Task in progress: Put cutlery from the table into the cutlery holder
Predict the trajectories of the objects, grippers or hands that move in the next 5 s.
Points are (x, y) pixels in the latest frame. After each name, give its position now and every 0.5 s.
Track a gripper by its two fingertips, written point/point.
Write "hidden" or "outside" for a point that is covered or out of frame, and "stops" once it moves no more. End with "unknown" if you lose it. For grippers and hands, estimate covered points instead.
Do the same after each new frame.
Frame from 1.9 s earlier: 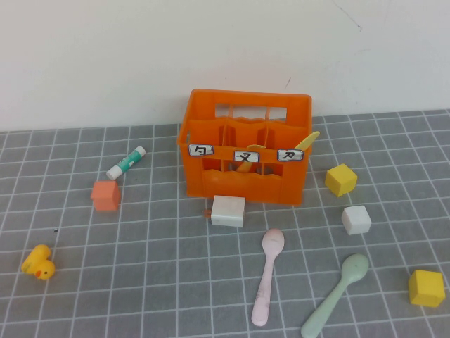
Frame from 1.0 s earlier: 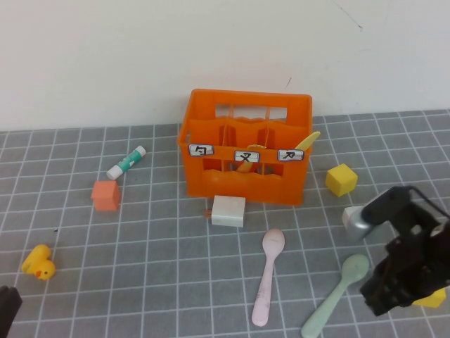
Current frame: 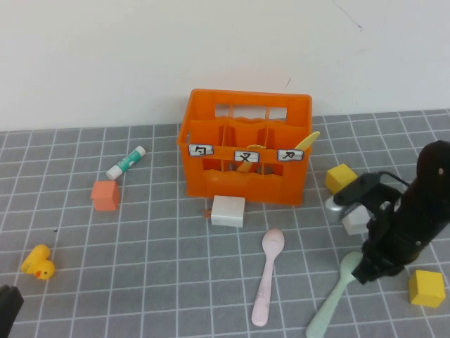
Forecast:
green spoon: (336, 294) (325, 294) (324, 294) (323, 294) (324, 294) (324, 294) (316, 273) (309, 251) (268, 133) (207, 73) (192, 84)
robot's right gripper: (367, 275)/(367, 275) (321, 249)/(321, 249) (297, 235)/(297, 235) (302, 260)/(313, 249) (288, 278)/(307, 258) (287, 276)/(306, 256) (291, 272)/(305, 257) (282, 236)/(297, 221) (248, 88)/(269, 78) (193, 30)/(216, 20) (166, 60)/(186, 46)

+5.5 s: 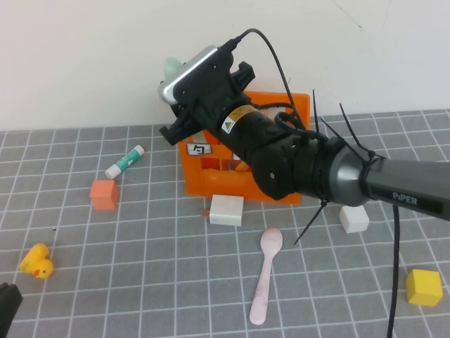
green spoon: (188, 108) (192, 125) (197, 141) (202, 157) stops
pink spoon: (266, 275) (266, 275) (266, 275) (266, 275) (265, 276) (271, 277) (278, 278) (266, 273) (253, 269) (205, 145) (192, 116)
robot's right gripper: (167, 85)/(186, 69) (167, 70)/(188, 50) (216, 150)/(216, 150) (261, 248)/(270, 245) (253, 252)/(280, 246) (256, 258)/(275, 244) (275, 260)/(292, 244) (261, 257)/(276, 244) (237, 256)/(251, 242) (190, 120)/(208, 105) (169, 45)/(187, 27)

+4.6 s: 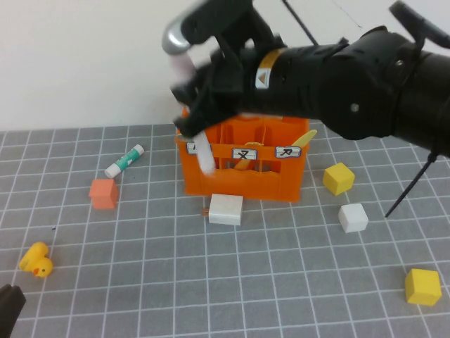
pink spoon: (193, 114) (191, 116) (192, 121) (203, 140) (210, 151) stops
robot's left gripper: (18, 295)/(18, 295) (17, 295)/(18, 295) (17, 294)/(18, 294) (16, 294)/(16, 294) (13, 292)/(13, 293) (13, 293)/(13, 293) (18, 307)/(18, 307) (21, 314)/(21, 314) stops
robot's right gripper: (178, 87)/(196, 71) (174, 49)/(191, 31) (179, 107)/(191, 89) (173, 77)/(194, 51) outside (416, 157)/(416, 157) outside outside outside outside outside

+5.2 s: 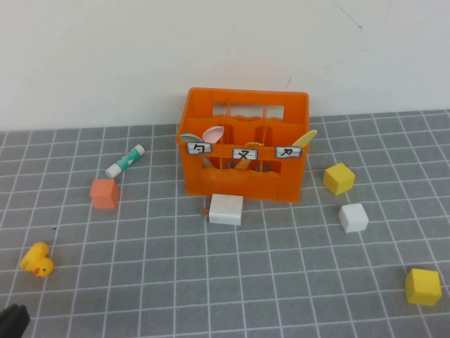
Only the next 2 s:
robot's left gripper: (21, 315)/(21, 315) (21, 315)/(21, 315) (21, 319)/(21, 319) outside outside

